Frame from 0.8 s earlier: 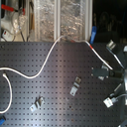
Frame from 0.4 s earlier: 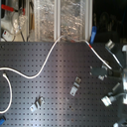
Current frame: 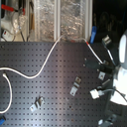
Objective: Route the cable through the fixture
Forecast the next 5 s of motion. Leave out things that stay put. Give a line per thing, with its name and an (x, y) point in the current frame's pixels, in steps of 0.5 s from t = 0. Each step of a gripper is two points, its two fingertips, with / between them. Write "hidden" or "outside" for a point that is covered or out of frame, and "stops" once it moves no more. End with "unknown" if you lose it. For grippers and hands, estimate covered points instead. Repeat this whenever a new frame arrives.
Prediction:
robot gripper: (111, 71)/(108, 74) (105, 72)/(102, 74) (99, 73)/(96, 74) (98, 74)/(95, 75) (102, 75)/(99, 77) (100, 73)/(97, 75) (94, 79)/(91, 81) (103, 79)/(100, 80) (112, 78)/(110, 80) (114, 74)/(112, 76) (112, 70)/(109, 72)

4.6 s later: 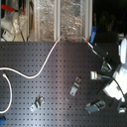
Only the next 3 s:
robot gripper: (114, 72)/(111, 74) (111, 69)/(108, 71) (108, 66)/(106, 68) (106, 62)/(103, 64) (102, 63)/(100, 65) (99, 64)/(97, 66) (96, 65)/(93, 67)

